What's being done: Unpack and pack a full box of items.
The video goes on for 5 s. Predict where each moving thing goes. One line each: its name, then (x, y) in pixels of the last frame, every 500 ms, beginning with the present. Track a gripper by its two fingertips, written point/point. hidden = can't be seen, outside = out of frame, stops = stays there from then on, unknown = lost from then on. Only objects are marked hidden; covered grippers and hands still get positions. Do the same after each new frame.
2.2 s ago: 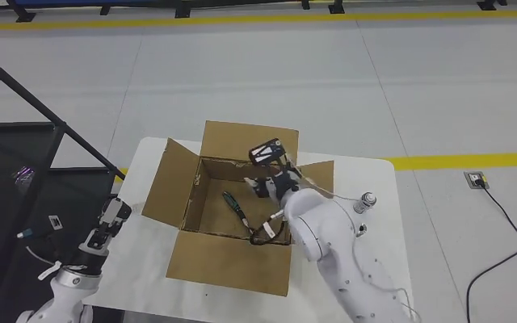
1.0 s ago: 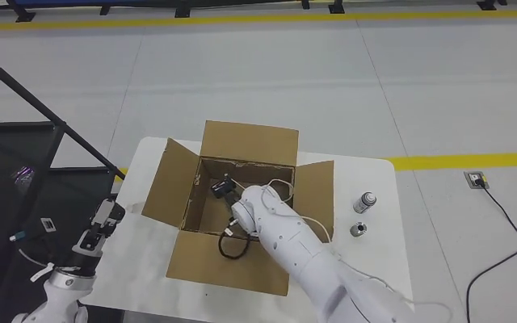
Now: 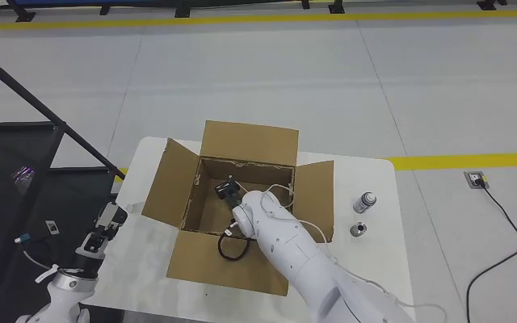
robot's left gripper: (116, 208)/(112, 205) (116, 208)/(112, 205) (116, 206)/(113, 203) (133, 211)/(136, 208) (142, 208)/(152, 205) (151, 205)/(155, 204) (150, 208)/(151, 208) (138, 214)/(148, 211) (130, 217)/(139, 214) (126, 217)/(133, 214) (132, 212)/(140, 210)
robot's right gripper: (234, 220)/(249, 212) (234, 220)/(249, 212) (222, 216)/(257, 195) (219, 221)/(254, 198) (220, 219)/(253, 199) (221, 220)/(254, 199) (224, 225)/(256, 202) (232, 218)/(250, 206) (236, 220)/(248, 212) (237, 204)/(237, 204) (236, 192)/(237, 192)

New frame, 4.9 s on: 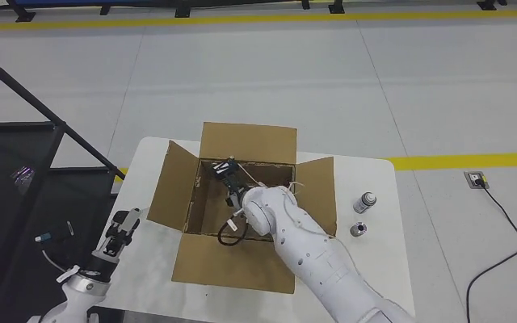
green-handled ratchet wrench: (240, 198) (284, 174) (385, 192) (383, 227) (379, 231) (376, 234) stops
robot's left gripper: (129, 213)/(136, 211) (138, 211)/(148, 210) (144, 209)/(154, 208) (143, 206)/(154, 203) (141, 205)/(151, 202) (139, 206)/(146, 202) (138, 206)/(144, 202) (134, 205)/(140, 202) (124, 206)/(129, 202) (122, 207)/(124, 203) (119, 208)/(120, 205)
robot's right gripper: (231, 192)/(231, 191) (279, 174)/(280, 173) (381, 194)/(383, 194) (381, 228)/(381, 229) (377, 233)/(378, 234) (375, 236)/(377, 236) (371, 232)/(385, 238) (366, 196)/(402, 208) (303, 200)/(337, 193) (288, 201)/(324, 190) (331, 202)/(379, 196)

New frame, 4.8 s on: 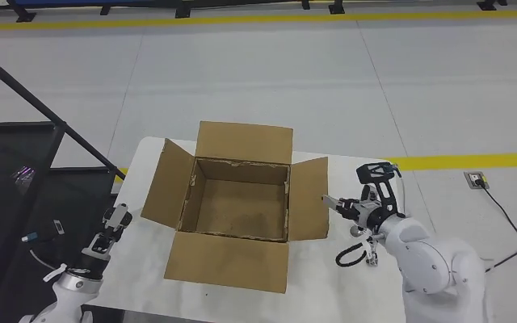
green-handled ratchet wrench: (375, 236) (375, 236) (375, 236) (375, 236) (375, 236) (375, 236) (376, 236) (405, 197) (326, 161) (242, 180) hidden
robot's left gripper: (121, 210)/(123, 206) (119, 208)/(120, 205) (116, 210)/(112, 214) (116, 211)/(112, 214) (116, 211)/(112, 214) (116, 211)/(112, 214) (116, 211)/(112, 214) (116, 211)/(112, 214) (107, 213)/(99, 215) (102, 214)/(94, 216) (102, 214)/(94, 216)
robot's right gripper: (320, 199)/(365, 192) (330, 202)/(379, 196) (350, 216)/(402, 217) (364, 228)/(411, 235) (368, 230)/(397, 236) (369, 231)/(390, 237) (371, 233)/(384, 237) (402, 195)/(403, 195) (323, 161)/(324, 161) (241, 182)/(242, 182) (242, 196)/(243, 195)

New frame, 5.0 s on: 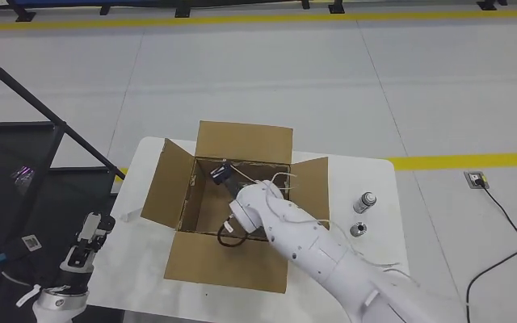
robot's right gripper: (242, 196)/(243, 195) (247, 204)/(248, 204) (245, 207)/(249, 204) (242, 207)/(254, 199) (223, 194)/(236, 186) (216, 193)/(231, 182) (310, 182)/(351, 170) (351, 201)/(397, 202) (352, 209)/(396, 213) (336, 223)/(380, 222) (339, 224)/(383, 226)

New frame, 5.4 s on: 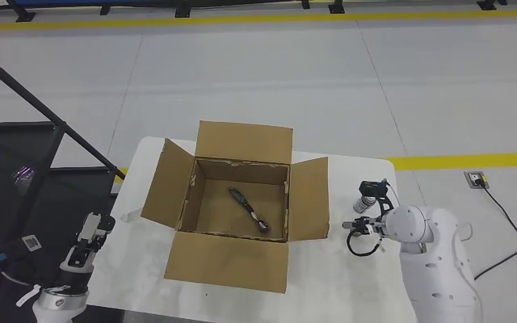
metal socket: (358, 229) (358, 229) (358, 229) (359, 225) (347, 201) (290, 191) (258, 194) (258, 194) hidden hidden hidden
robot's left gripper: (102, 214)/(94, 216) (102, 214)/(94, 216) (102, 214)/(94, 216) (102, 214)/(94, 216) (102, 214)/(94, 216) (83, 216)/(77, 212) (76, 220)/(68, 216) stops
robot's right gripper: (341, 225)/(384, 227) (342, 222)/(384, 225) (342, 226)/(382, 229) (353, 225)/(363, 226) (356, 193)/(367, 193) (276, 185)/(287, 181) (253, 189)/(263, 185) (253, 189)/(263, 185) (253, 189)/(264, 184) (248, 193)/(269, 185) (253, 179)/(253, 179)

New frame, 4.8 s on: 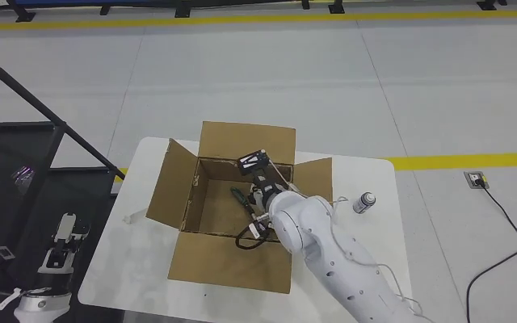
small spray can: (364, 203) (364, 203) hidden hidden (365, 202) (366, 187) (349, 152) (266, 177) (230, 198) (226, 208) (223, 209)
robot's right gripper: (252, 185)/(253, 185) (279, 169)/(292, 165) (340, 186)/(396, 193) (350, 195)/(393, 207) (351, 195)/(379, 203) (365, 187)/(376, 190) (340, 136)/(355, 137) (236, 170)/(247, 163) (224, 202)/(233, 195) (221, 210)/(231, 202) (208, 208)/(231, 189)

